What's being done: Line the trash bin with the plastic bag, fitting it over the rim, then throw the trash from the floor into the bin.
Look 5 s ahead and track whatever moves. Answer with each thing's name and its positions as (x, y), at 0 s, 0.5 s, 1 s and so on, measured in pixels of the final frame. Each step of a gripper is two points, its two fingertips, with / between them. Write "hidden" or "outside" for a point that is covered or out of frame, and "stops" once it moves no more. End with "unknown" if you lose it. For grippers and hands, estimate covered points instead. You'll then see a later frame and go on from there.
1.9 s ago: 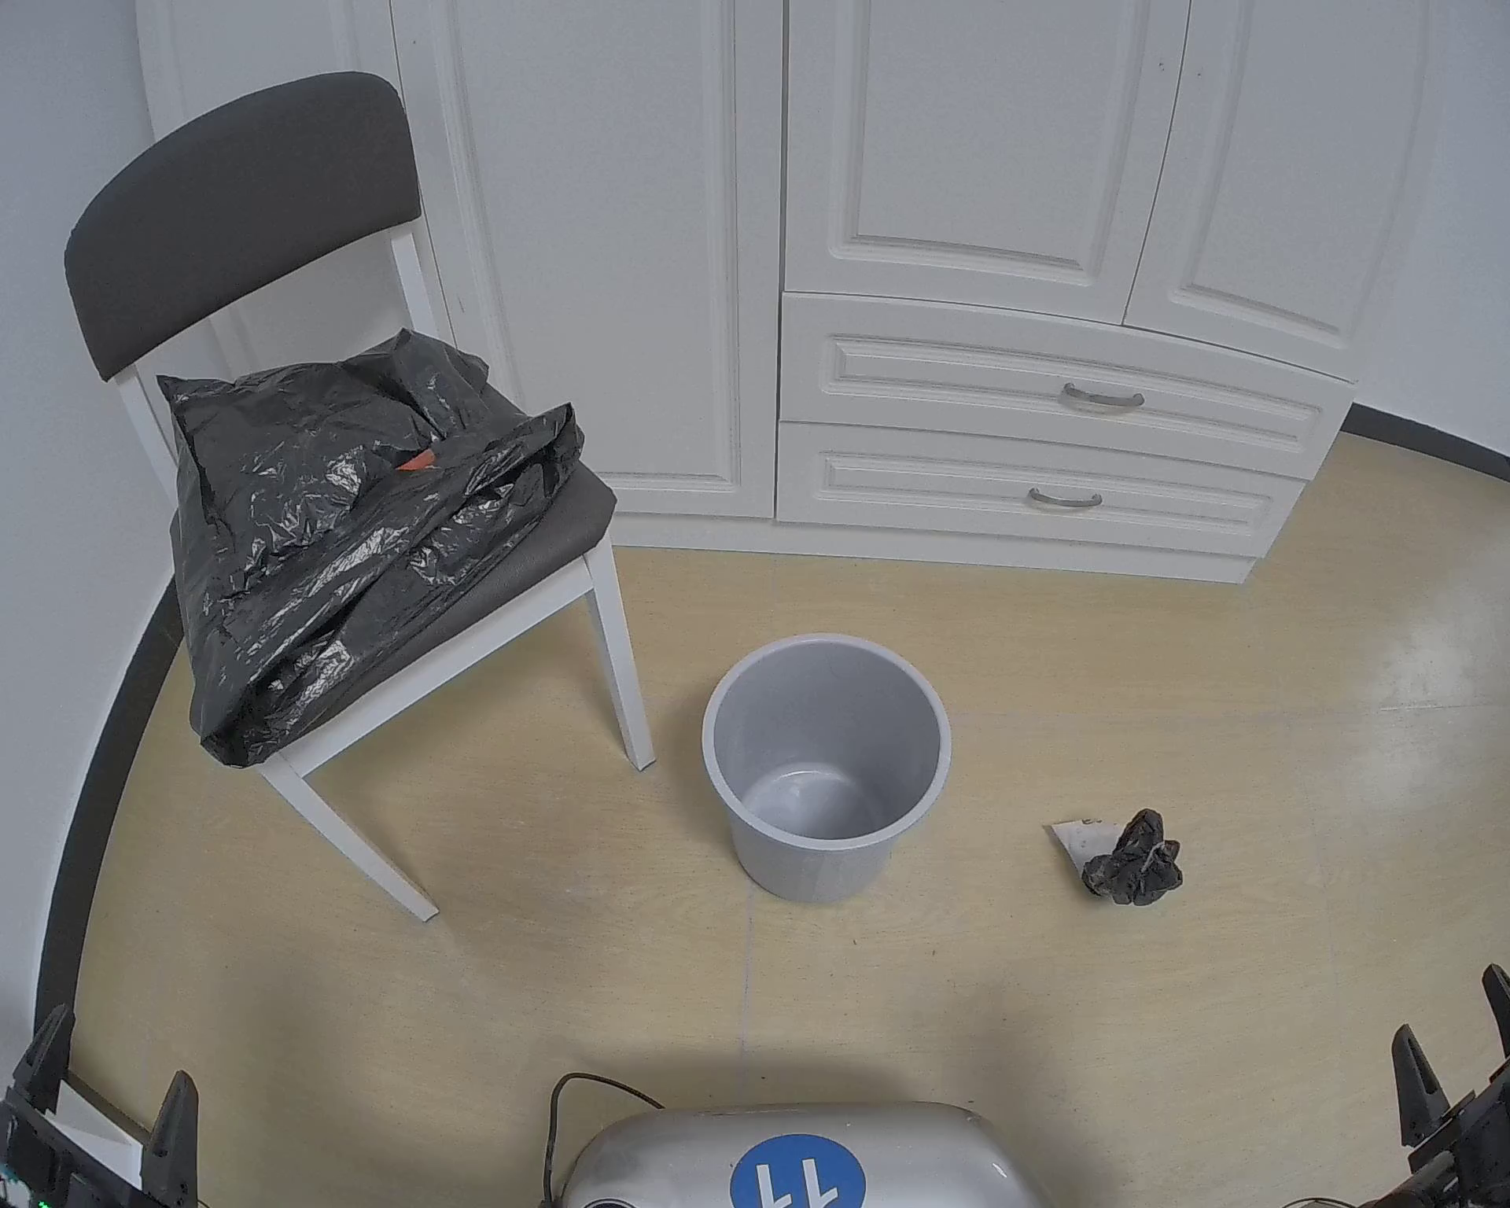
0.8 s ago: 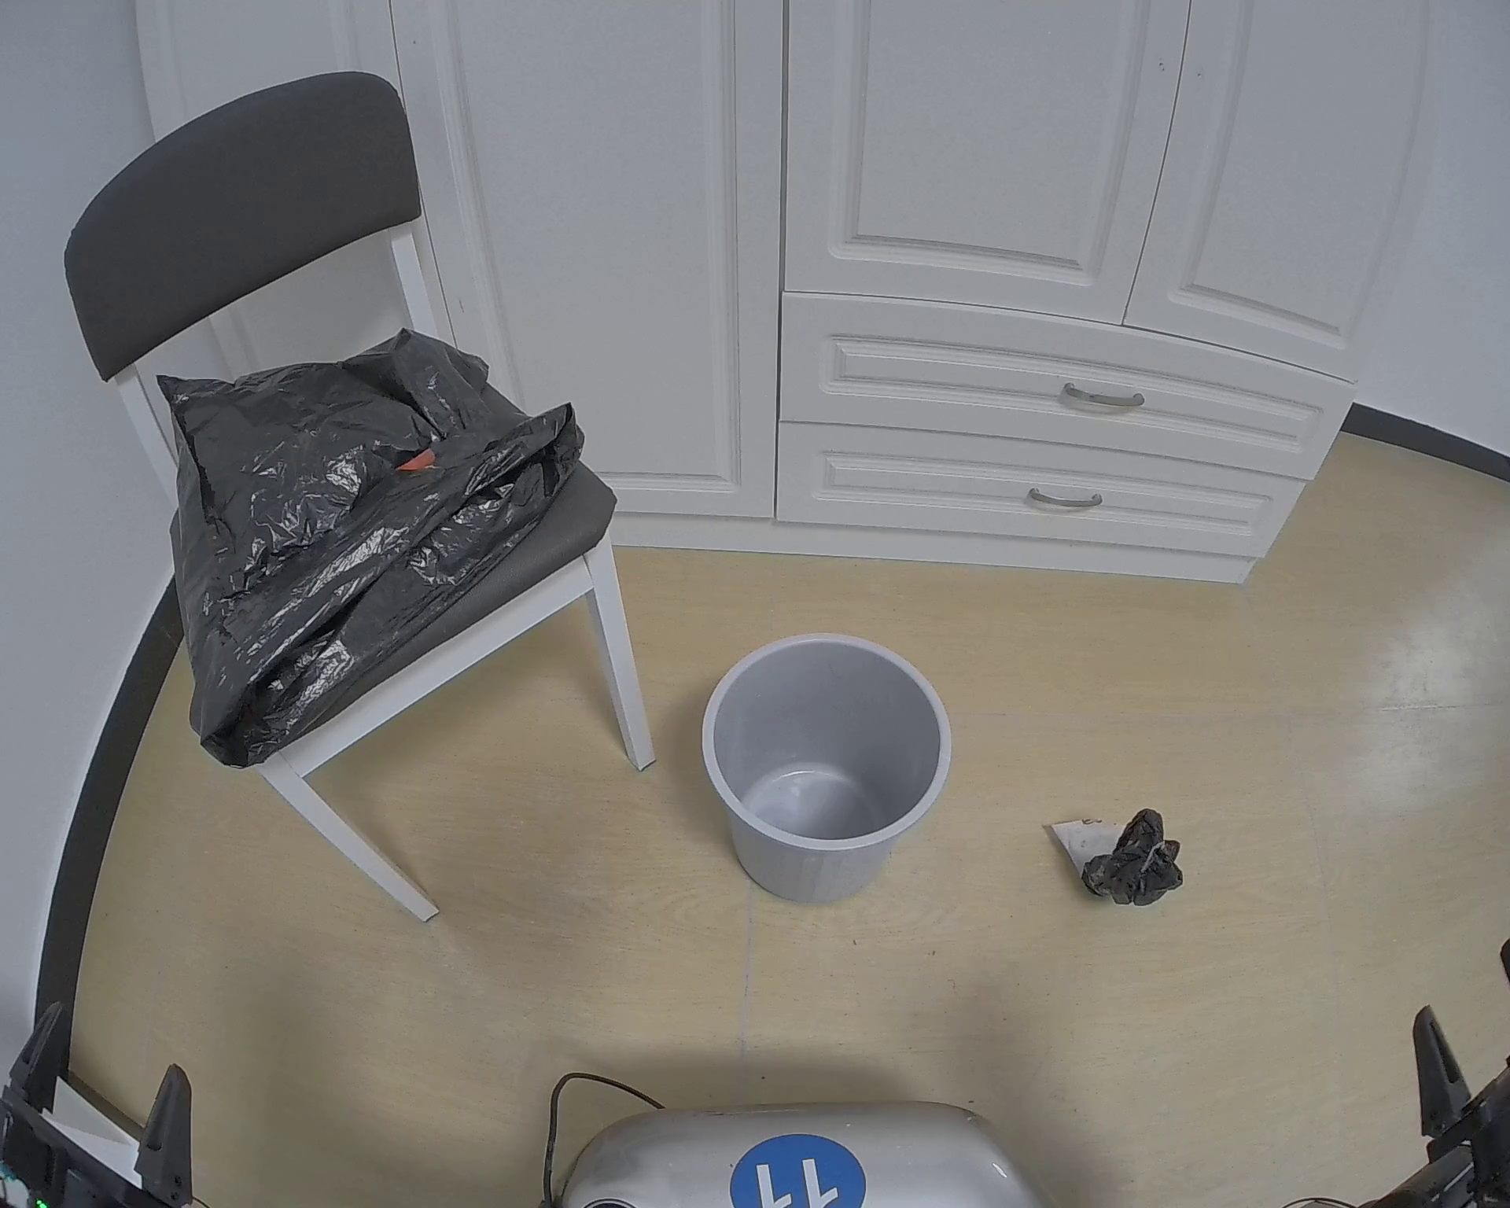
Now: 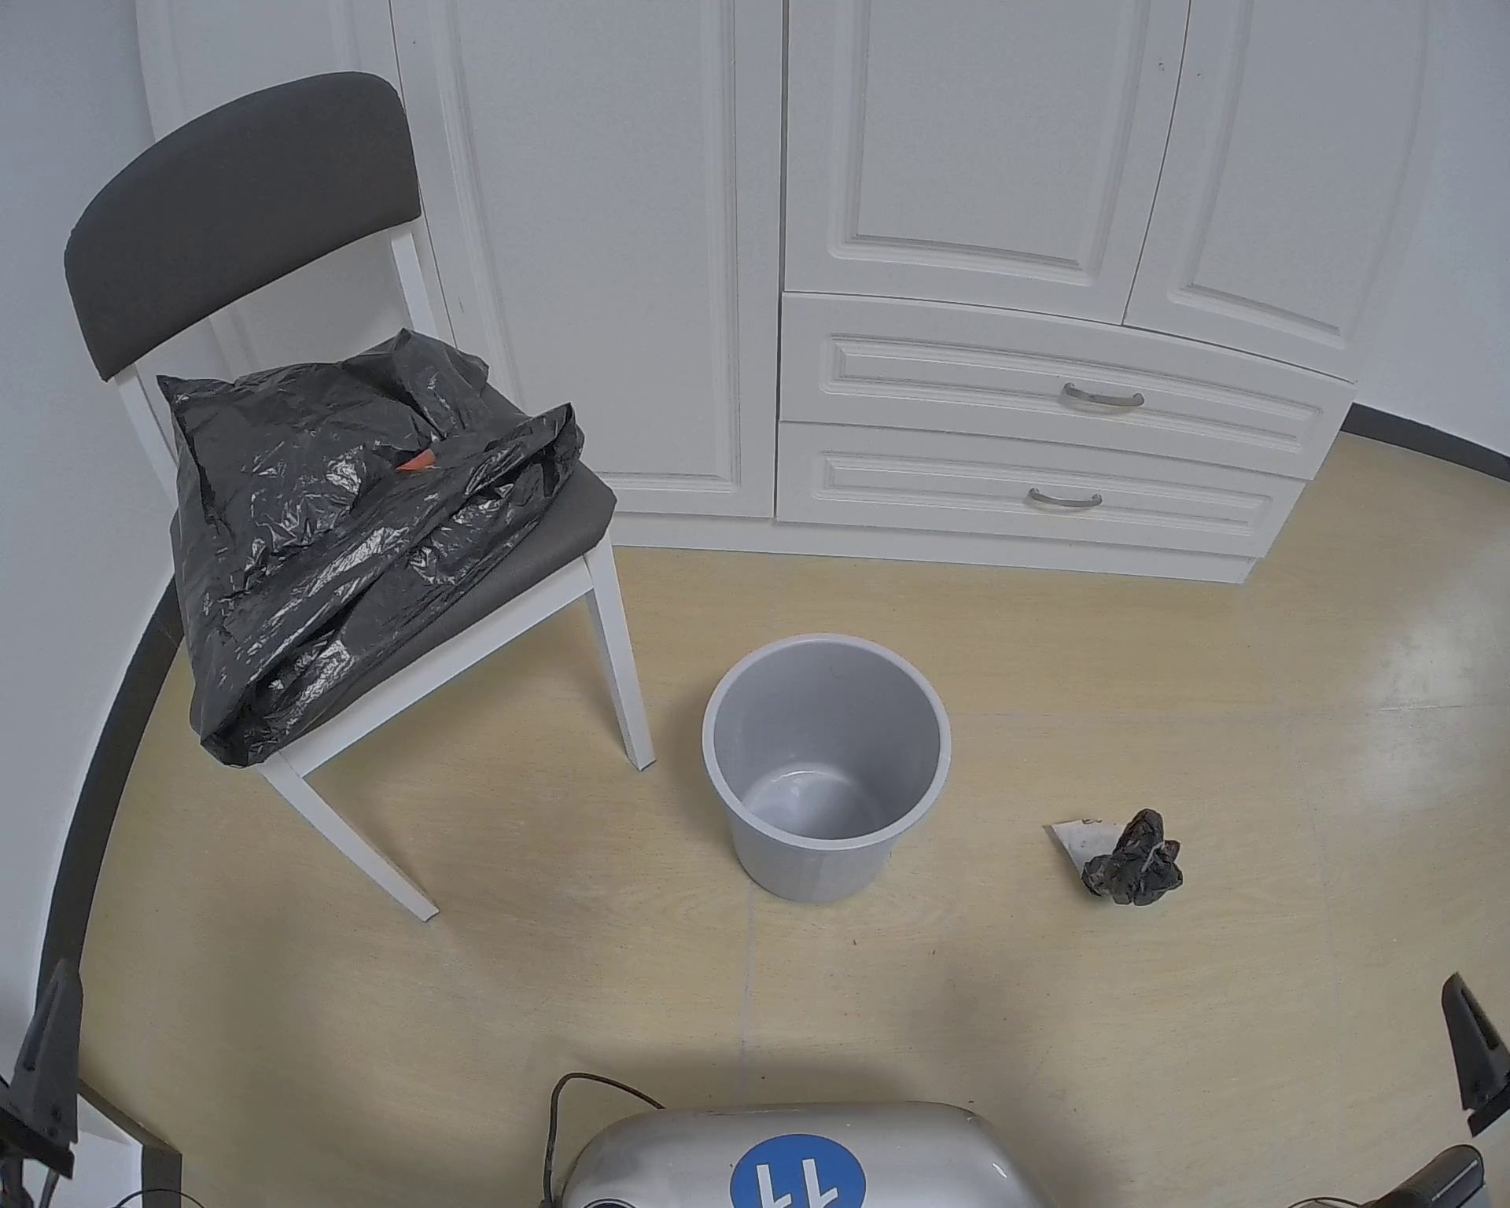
black plastic bag: (349, 524) (349, 524) (349, 524) (349, 524) (349, 524) (349, 524) (349, 524) (349, 514) (363, 540) (403, 576) (457, 603)
robot's left gripper: outside/(66, 964) outside/(82, 769) (25, 640)/(143, 687) (148, 596)/(266, 655) (213, 573)/(320, 643) (210, 554)/(306, 622) (214, 519)/(309, 586) (260, 518)/(265, 521) (224, 508)/(231, 511) (297, 529)/(305, 530) (345, 514)/(353, 514)
robot's right gripper: (1451, 980)/outside (1482, 718)/outside (1424, 665)/(1487, 661) (1385, 686)/(1465, 671) (1368, 669)/(1451, 654) (1362, 666)/(1446, 652) (1362, 667)/(1446, 653) (1360, 672)/(1445, 656) (1357, 687)/(1444, 664) (1355, 690)/(1446, 669) (1234, 593)/(1338, 594)

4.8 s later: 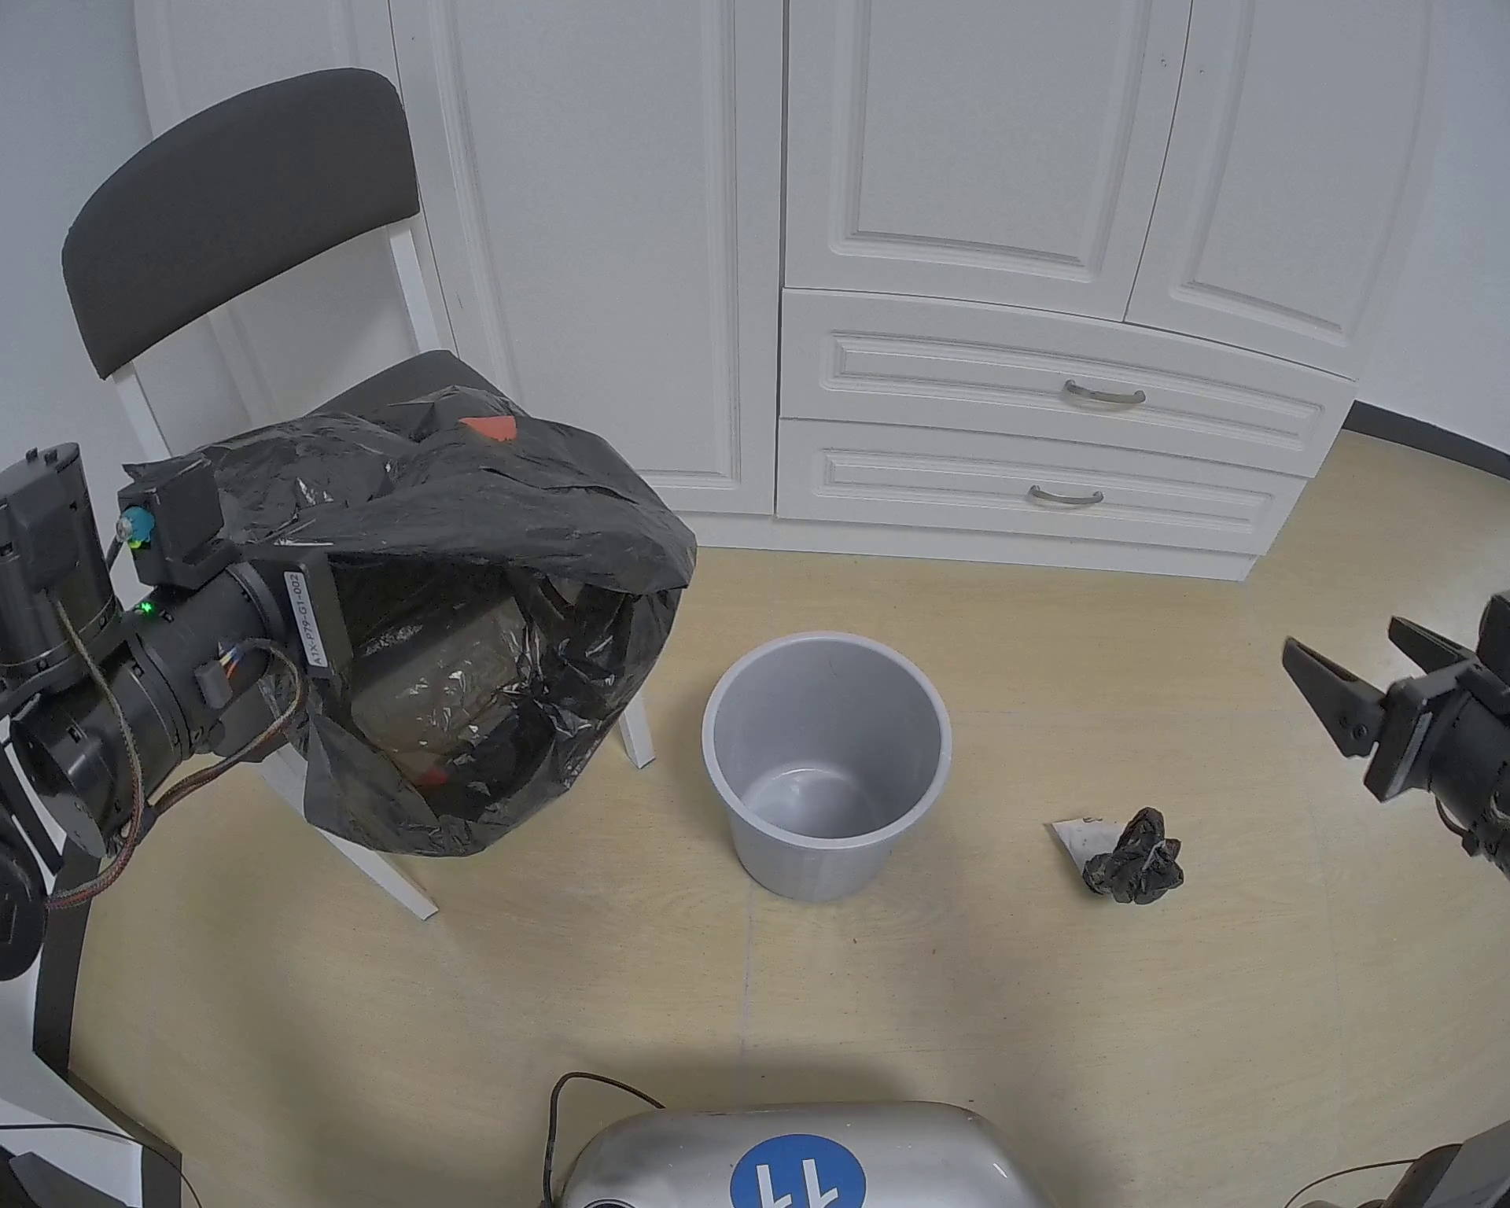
black plastic bag: (448, 597) (470, 612) (491, 626) (502, 586) (506, 510) (500, 486) (520, 479) (534, 463) (516, 426) (537, 423) (541, 417)
robot's left gripper: (336, 522)/(344, 522) (348, 470)/(356, 470) (373, 351)/(382, 349) (360, 209)/(368, 202) (333, 129)/(341, 121) (361, 88)/(369, 79) (403, 96)/(412, 87) (390, 73)/(399, 63) (371, 21)/(380, 10) (402, 12)/(411, 1) outside
robot's right gripper: (1293, 645)/(1392, 626) (1112, 630)/(1236, 634) (989, 788)/(1132, 750) (895, 929)/(1043, 871) (728, 1010)/(883, 959) (687, 865)/(835, 875) (672, 810)/(819, 839) (683, 777)/(828, 814) (647, 837)/(800, 861) (677, 782)/(827, 815) (704, 749)/(845, 789)

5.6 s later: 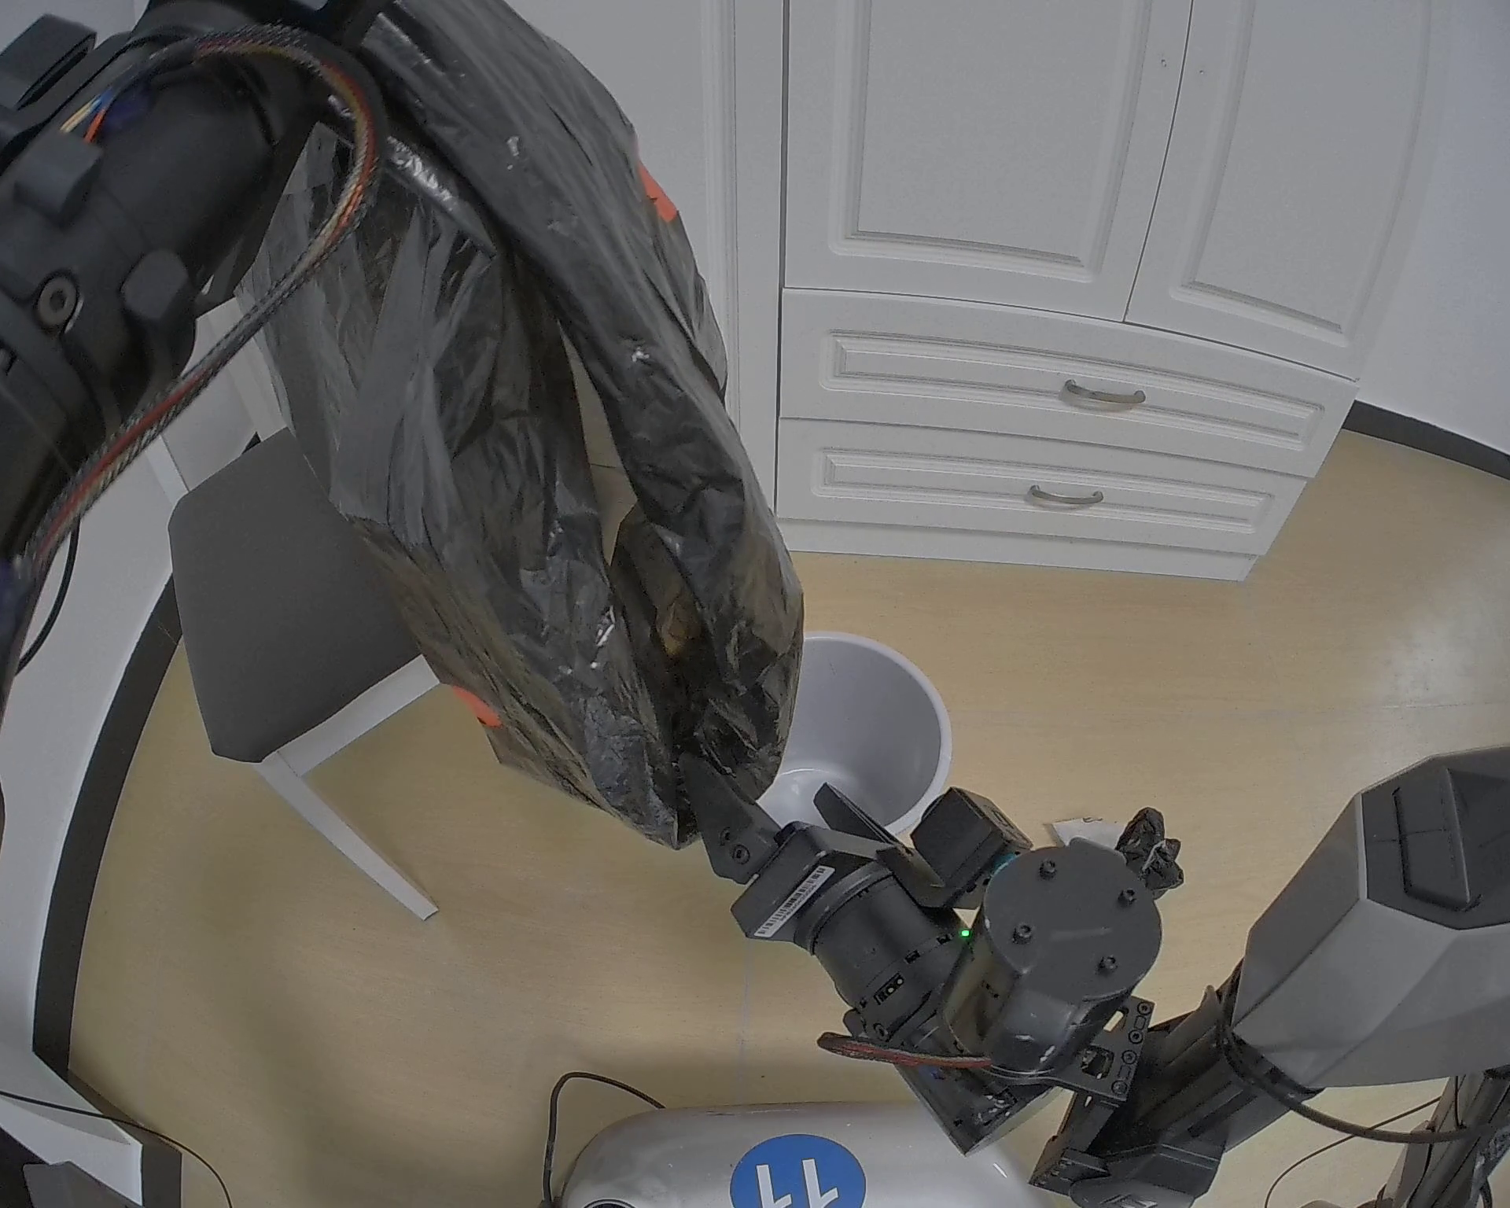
black plastic bag: (538, 406) (560, 394) (581, 382) (562, 377) (554, 377) (635, 401) (743, 444) (838, 528) (877, 587) (866, 643) (802, 691)
robot's left gripper: outside outside outside outside outside outside (511, 122)/(521, 113) (566, 318)/(576, 313) (558, 435)/(568, 433) (483, 468)/(494, 467) (416, 451)/(426, 450)
robot's right gripper: (696, 751)/(822, 792) (702, 730)/(829, 773) (708, 707)/(834, 755) (699, 743)/(826, 784) (745, 756)/(784, 768) (807, 701)/(814, 703) (910, 633)/(917, 636) (1017, 584)/(1024, 587) (1117, 608)/(1123, 611) (1264, 674)/(1269, 674) (1278, 717)/(1284, 716)

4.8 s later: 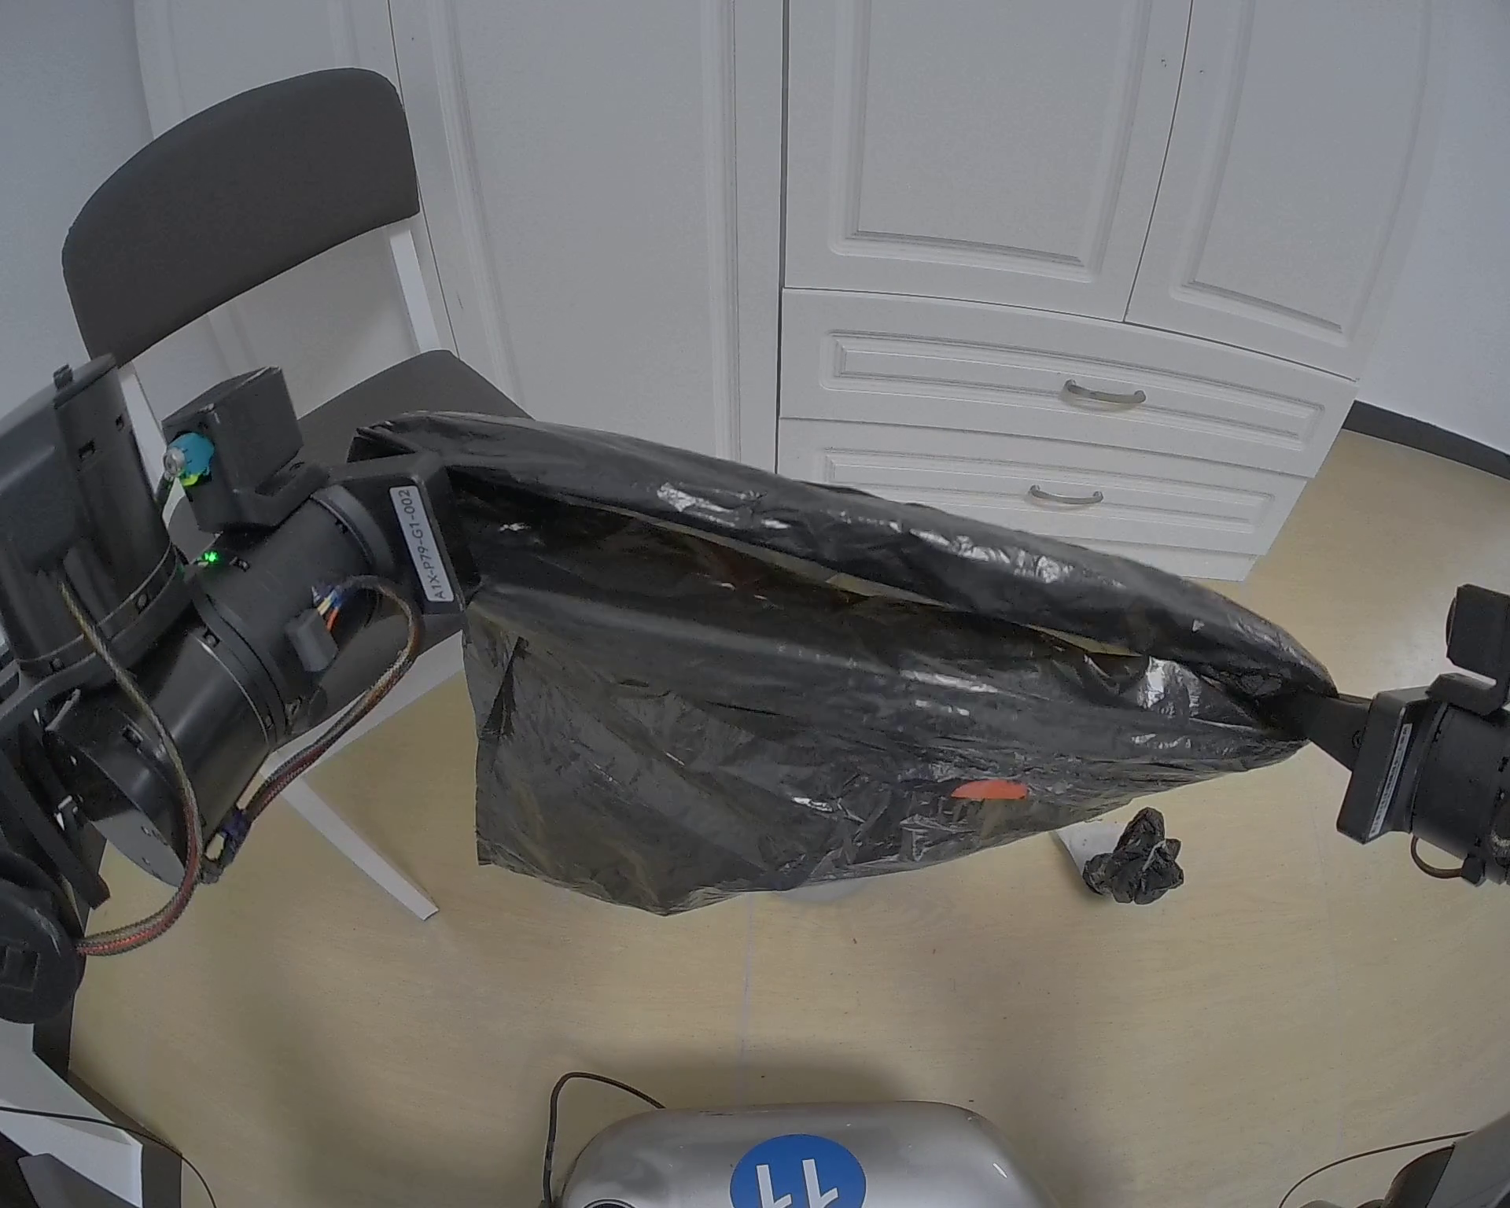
black plastic bag: (814, 672) (783, 720) (779, 755) (798, 748) (848, 704) (902, 702) (809, 673) (743, 602) (798, 641) (842, 681) (849, 703)
robot's left gripper: (431, 438)/(441, 437) (401, 497)/(411, 497) (387, 523)/(397, 523) (455, 550)/(466, 552) (602, 431)/(615, 431) (784, 478)/(798, 479) (772, 459)/(783, 459) (765, 418)/(775, 416) (861, 475)/(870, 473) (908, 560)/(916, 558) (867, 545)/(874, 543)
robot's right gripper: (1278, 697)/(1283, 697) (1282, 756)/(1287, 754) (1288, 794)/(1293, 790) (1276, 740)/(1281, 737) (1194, 765)/(1199, 759) (1006, 726)/(1012, 723) (866, 744)/(873, 743) (860, 753)/(866, 753) (973, 786)/(978, 786) (1104, 755)/(1108, 755) (1118, 742)/(1122, 741)

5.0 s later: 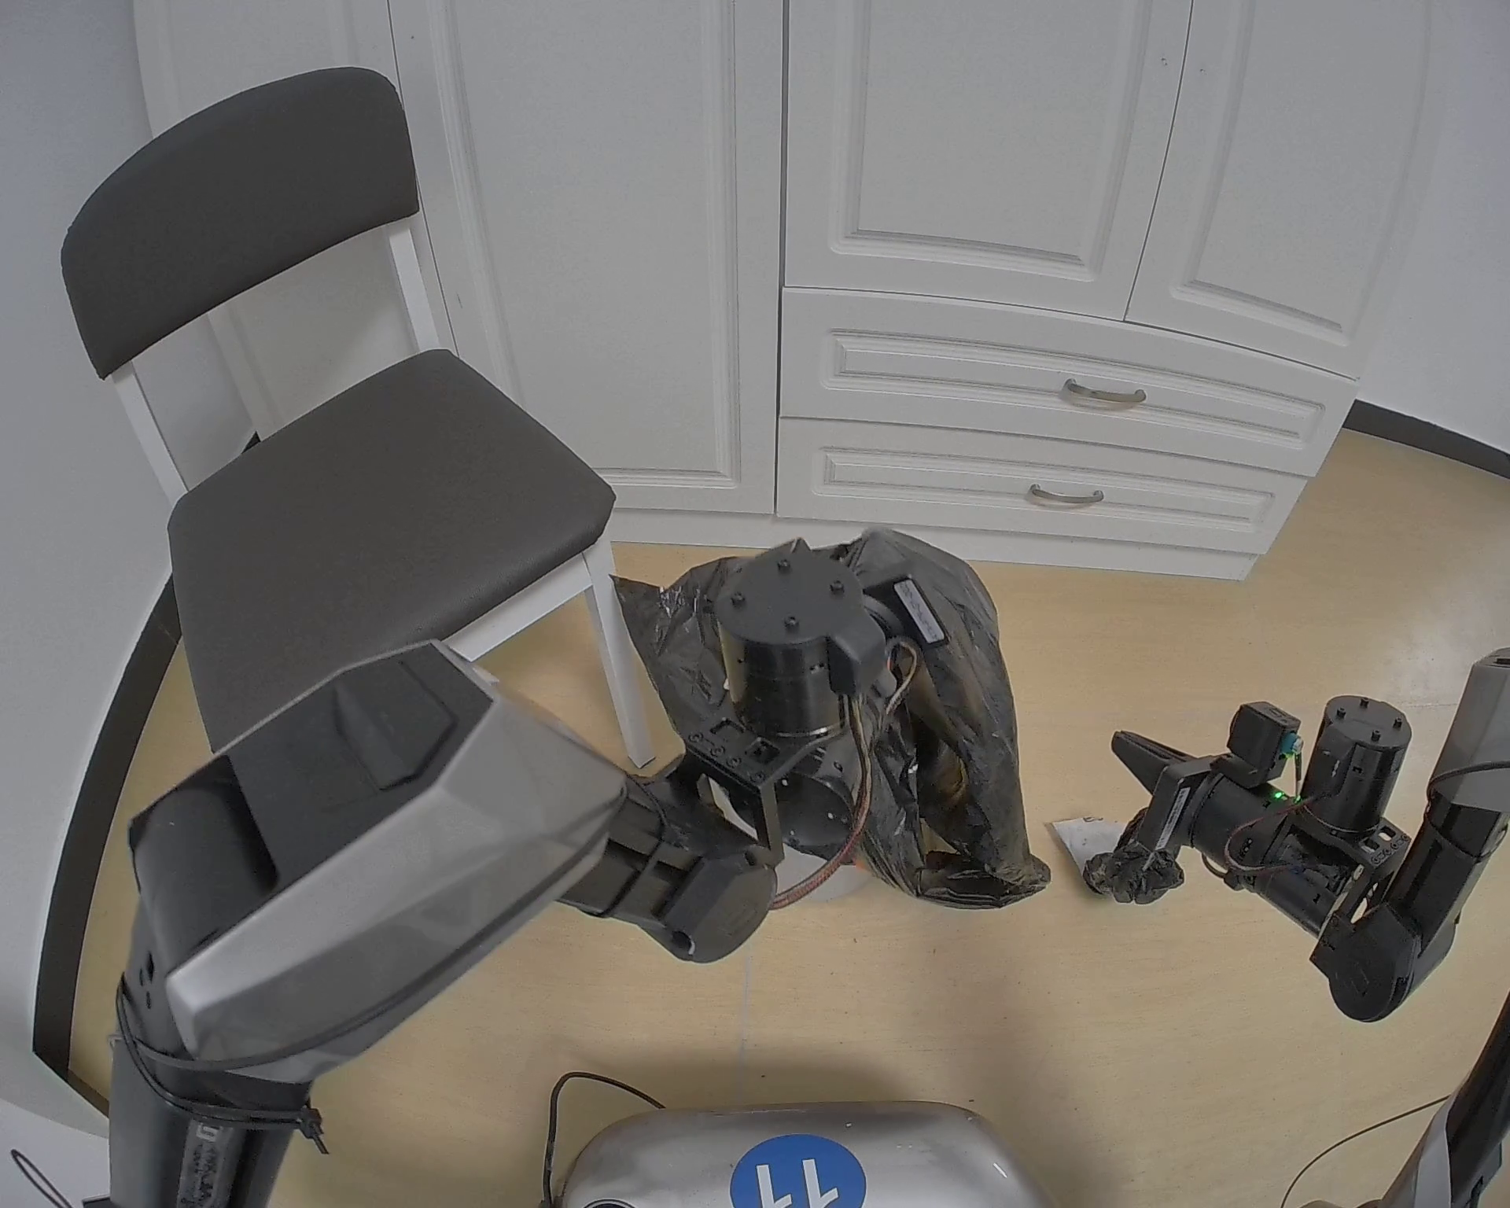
black plastic bag: (849, 703) (868, 661) (868, 625) (866, 589) (863, 553) (867, 526) (925, 590) (954, 651) (913, 663) (900, 672) (920, 661)
robot's left gripper: (867, 545)/(874, 543) (813, 376)/(820, 371) (804, 317)/(811, 312) (808, 298)/(816, 292) (819, 273)/(827, 267) (815, 256)/(823, 249) (846, 430)/(855, 427) (822, 529)/(830, 528) (878, 555)/(886, 553) (887, 581)/(894, 579) (897, 597)/(903, 594)
robot's right gripper: (1118, 742)/(1122, 741) (1021, 870)/(1085, 840) (958, 894)/(1061, 849) (972, 804)/(1076, 782) (969, 792)/(1070, 778) (996, 748)/(1006, 749) (1108, 629)/(1113, 630) (1092, 591)/(1096, 592) (971, 630)/(975, 632) (963, 645)/(968, 647) (1032, 581)/(1036, 583)

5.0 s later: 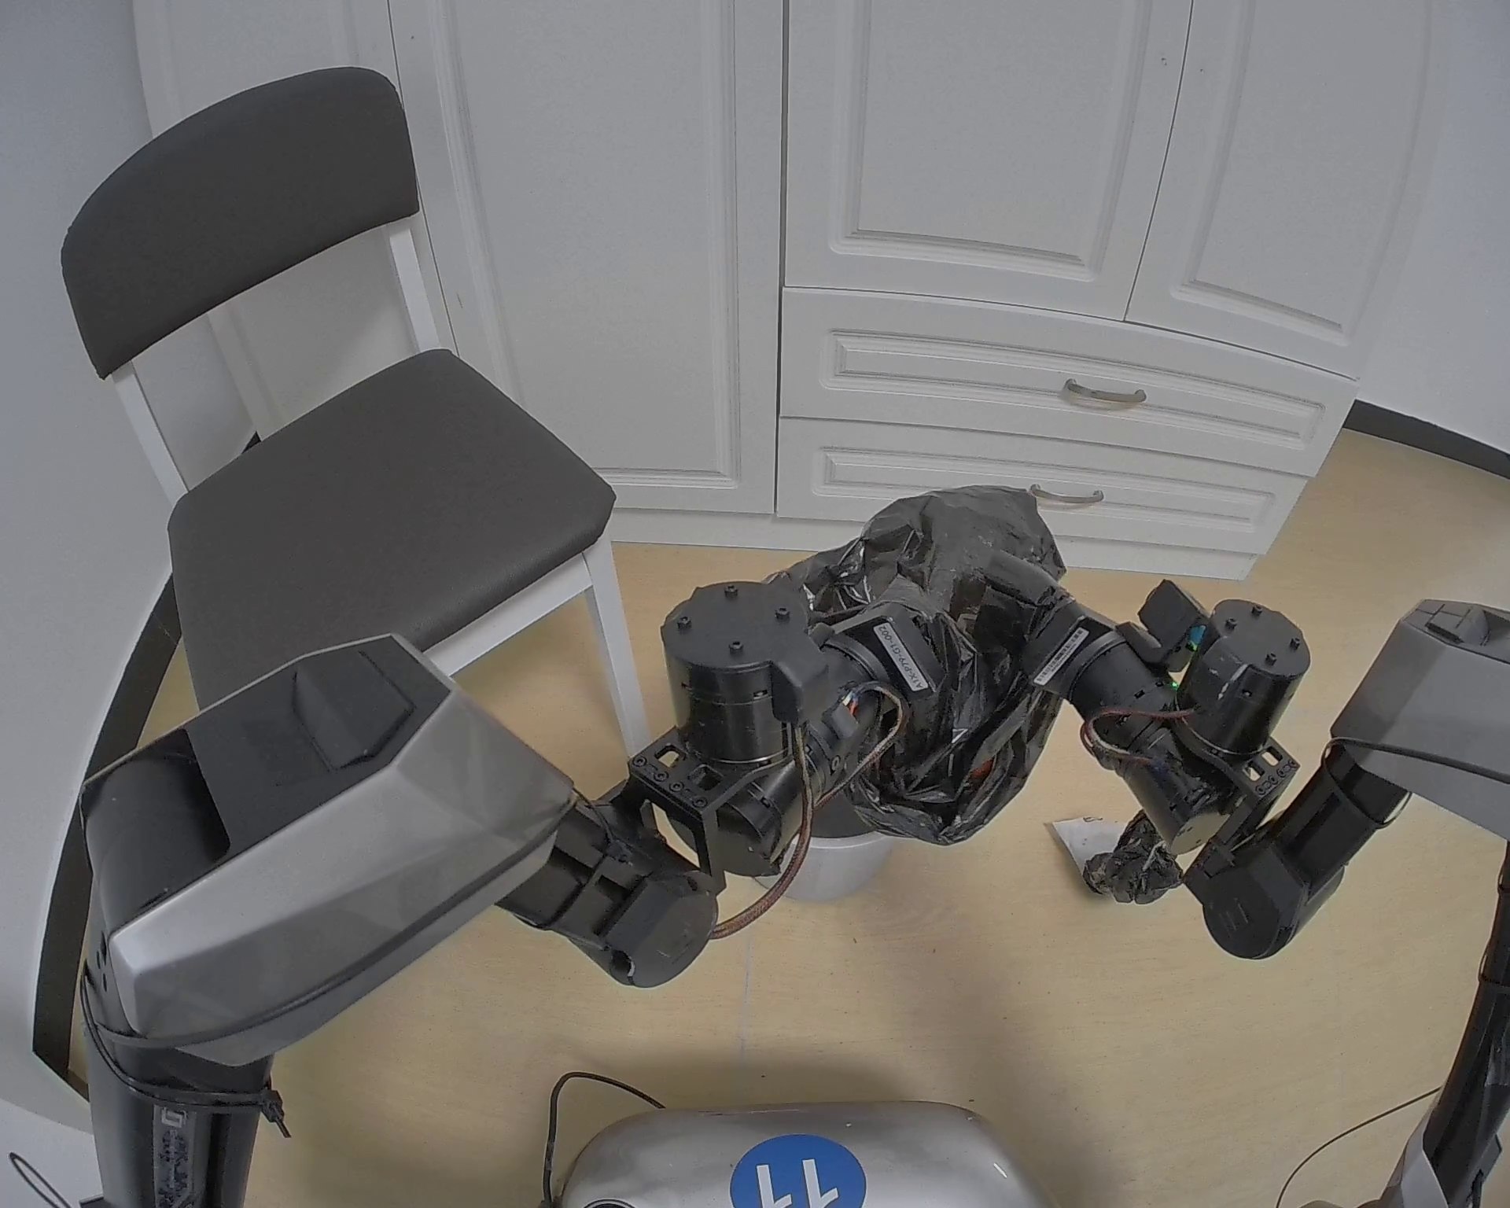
black plastic bag: (920, 661) (948, 642) (934, 671) (857, 718) (795, 723) (756, 697) (750, 667) (722, 648) (738, 651) (821, 661) (868, 661)
robot's left gripper: (897, 597)/(903, 594) (898, 610)/(904, 607) (879, 611)/(885, 609) (751, 684)/(758, 682) (647, 622)/(654, 620) (614, 567)/(621, 565) (592, 535)/(599, 532) (577, 493)/(585, 489) (667, 515)/(675, 512) (815, 517)/(822, 514) (879, 495)/(885, 492)
robot's right gripper: (1032, 581)/(1036, 583) (1057, 543)/(1061, 545) (1028, 569)/(1032, 571) (894, 665)/(899, 667) (826, 690)/(831, 692) (852, 689)/(856, 691) (890, 677)/(894, 680) (847, 695)/(851, 697) (898, 694)/(902, 696) (1029, 696)/(1033, 699) (1099, 649)/(1102, 652)

